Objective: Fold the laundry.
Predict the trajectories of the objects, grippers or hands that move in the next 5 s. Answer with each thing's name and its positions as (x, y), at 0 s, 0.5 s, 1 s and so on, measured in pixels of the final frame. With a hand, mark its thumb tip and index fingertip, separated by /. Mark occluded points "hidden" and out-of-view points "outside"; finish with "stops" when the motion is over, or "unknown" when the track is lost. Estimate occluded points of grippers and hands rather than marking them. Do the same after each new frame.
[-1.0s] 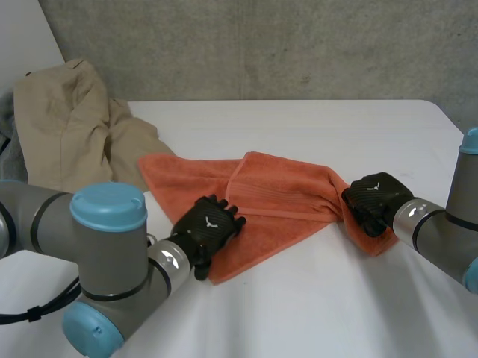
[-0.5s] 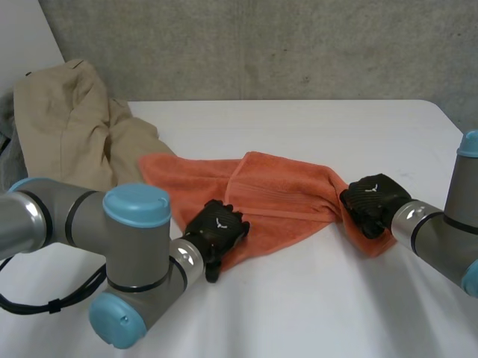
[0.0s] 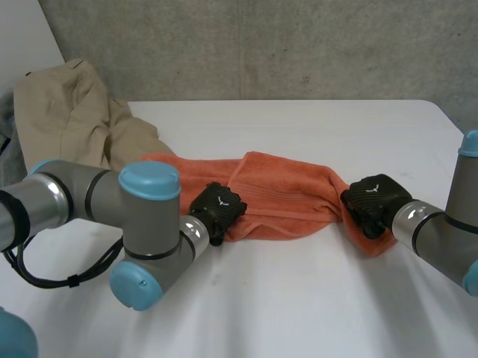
orange towel: (263, 198) (269, 199) (251, 212) (249, 207) (259, 205) (252, 197) (239, 205) (238, 223) (240, 221) (247, 215) (251, 207)
left robot hand: (216, 242)/(240, 215) (176, 199)/(191, 177) (141, 154)/(148, 137) (141, 150)/(146, 136) (137, 157)/(140, 144) (136, 142)/(138, 131) (134, 141)/(138, 126) (142, 194)/(155, 166) (159, 260)/(179, 220) (155, 229)/(169, 200) (149, 203)/(158, 184)
right robot hand: (368, 234)/(347, 206) (373, 222)/(350, 190) (353, 259)/(317, 207) (344, 246)/(318, 209) (366, 247)/(332, 200) (339, 273)/(308, 216) (333, 251)/(318, 216) (343, 243)/(325, 208) (343, 245)/(323, 210) (349, 234)/(329, 207) (354, 220)/(337, 201)

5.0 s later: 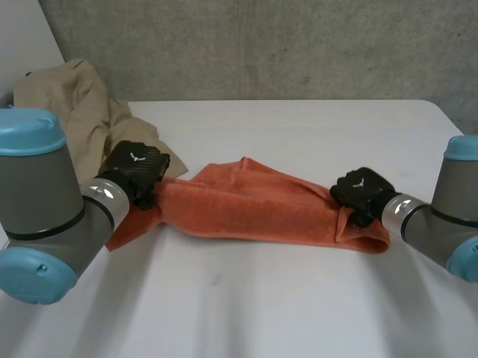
orange towel: (251, 207) (254, 198) (258, 190) (261, 181) (260, 181) (261, 181) (263, 179) (271, 175) (276, 184) (280, 196) (285, 209)
left robot hand: (149, 203)/(158, 184) (149, 206)/(158, 184) (149, 208)/(158, 185) (149, 211)/(158, 185) (128, 215)/(141, 182) (115, 242)/(134, 211) (121, 222)/(136, 194) (110, 171)/(118, 155) (101, 132)/(107, 113) (105, 168)/(112, 150) (112, 222)/(120, 207)
right robot hand: (354, 220)/(337, 201) (369, 217)/(350, 192) (385, 214)/(363, 184) (400, 210)/(376, 176) (397, 214)/(369, 180) (397, 205)/(385, 186) (394, 207)/(384, 190) (440, 178)/(428, 162) (467, 137)/(459, 124) (473, 168)/(466, 155) (476, 217)/(469, 204)

